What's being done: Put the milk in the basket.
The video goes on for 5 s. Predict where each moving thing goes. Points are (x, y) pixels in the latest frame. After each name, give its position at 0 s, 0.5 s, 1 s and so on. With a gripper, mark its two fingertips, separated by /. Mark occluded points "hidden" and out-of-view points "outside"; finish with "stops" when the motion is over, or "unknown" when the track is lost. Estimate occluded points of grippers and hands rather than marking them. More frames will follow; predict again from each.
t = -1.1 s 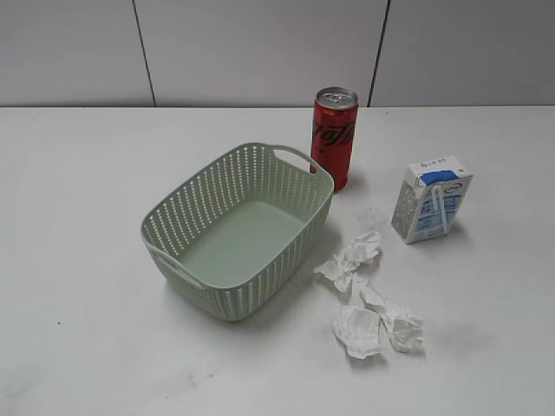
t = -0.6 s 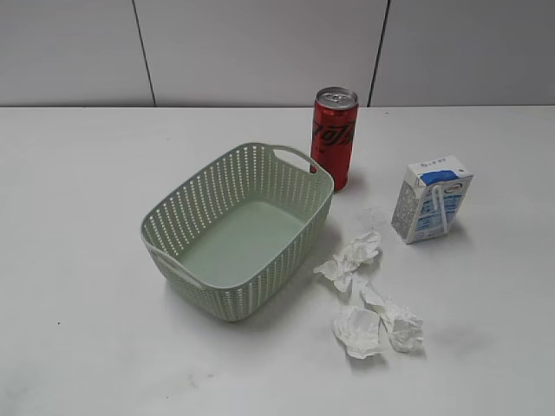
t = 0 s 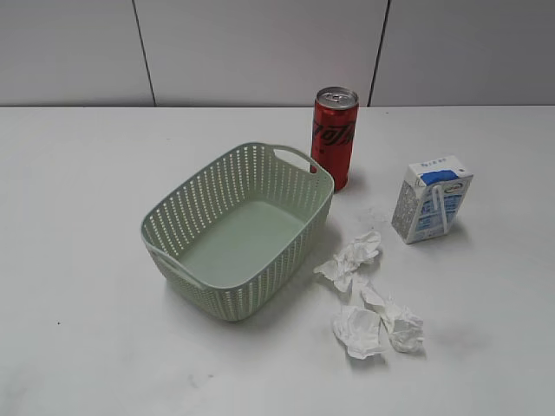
white and blue milk carton: (432, 199) (432, 199) (432, 199) (432, 199) (432, 199) (432, 199) (430, 201) (434, 130) (387, 100) (264, 150) (249, 212)
robot's right gripper: outside (539, 143)/outside (430, 120)/(480, 151) (427, 132)/(468, 165) (418, 158)/(455, 188) (418, 162)/(454, 192) (424, 185)/(445, 202) (435, 124)/(463, 139) (391, 61)/(423, 63) (255, 151)/(278, 132) (241, 206)/(259, 187)

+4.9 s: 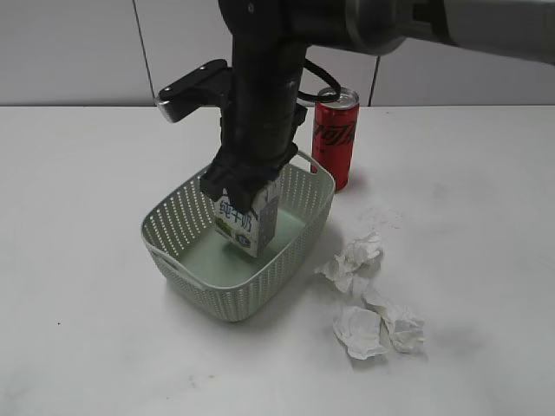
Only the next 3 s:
white and blue milk carton: (248, 211) (254, 216) stops
robot's right gripper: (244, 207)/(262, 188) (238, 217)/(265, 185) (245, 71)/(289, 49) (503, 41)/outside outside outside outside

